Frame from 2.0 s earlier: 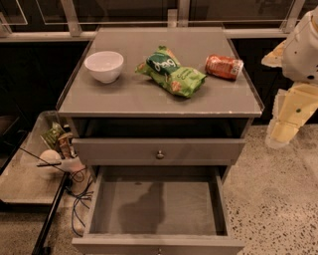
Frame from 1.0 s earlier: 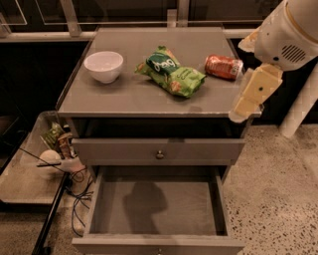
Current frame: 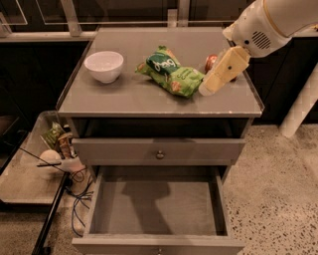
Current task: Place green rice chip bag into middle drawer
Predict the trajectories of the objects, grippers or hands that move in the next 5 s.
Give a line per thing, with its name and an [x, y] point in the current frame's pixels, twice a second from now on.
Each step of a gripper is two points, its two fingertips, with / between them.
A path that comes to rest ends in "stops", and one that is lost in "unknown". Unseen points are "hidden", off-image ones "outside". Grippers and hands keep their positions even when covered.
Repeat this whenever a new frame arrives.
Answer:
robot gripper: [204, 92]/[224, 33] [194, 91]/[216, 32] [184, 90]/[209, 32] [176, 89]/[202, 32] [170, 90]/[196, 39] [166, 93]/[189, 47] [161, 94]/[181, 54] [162, 90]/[178, 55] [163, 85]/[175, 55] [164, 81]/[173, 57] [166, 77]/[172, 61]

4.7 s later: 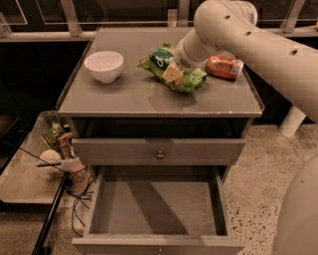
green rice chip bag: [173, 69] [172, 68] [172, 66] [172, 63] [173, 62] [172, 61] [168, 59] [163, 58] [158, 57] [158, 57] [155, 56]
robot gripper: [165, 79]/[173, 58] [166, 75]/[171, 62] [167, 72]/[171, 61] [167, 69]/[171, 59] [167, 68]/[171, 58] [166, 68]/[170, 57] [162, 68]/[166, 58] [157, 68]/[161, 58] [152, 69]/[156, 58] [152, 68]/[157, 58] [149, 68]/[153, 58]

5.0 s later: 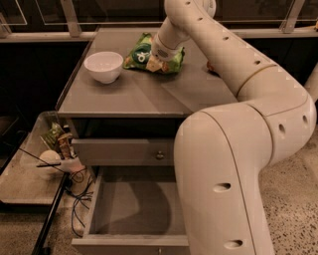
green rice chip bag: [155, 56] [155, 56] [153, 58] [163, 45] [183, 35] [199, 30] [211, 42] [222, 60] [219, 78] [216, 97] [206, 123]
robot gripper: [149, 68]/[153, 58] [149, 68]/[153, 58] [149, 68]/[153, 57] [158, 48]/[162, 40] [177, 37]/[182, 29] [194, 31]/[199, 23] [205, 44]/[210, 35] [216, 62]/[221, 54] [215, 81]/[220, 73] [214, 101]/[219, 92] [204, 124]/[209, 116]

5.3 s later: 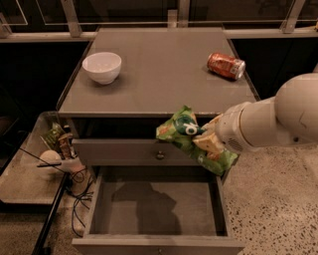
green rice chip bag: [197, 141] [191, 155] [185, 159] [178, 165] [174, 172] [177, 176] [177, 179] [178, 192] [179, 204] [173, 199] [168, 194]
robot gripper: [194, 141]/[199, 133] [189, 155]/[193, 147] [183, 158]/[187, 150] [176, 164]/[181, 157] [173, 172]/[177, 166] [176, 178]/[179, 172] [177, 182]/[180, 176] [177, 193]/[180, 187] [179, 203]/[182, 198] [174, 198]/[177, 193] [168, 193]/[172, 188]

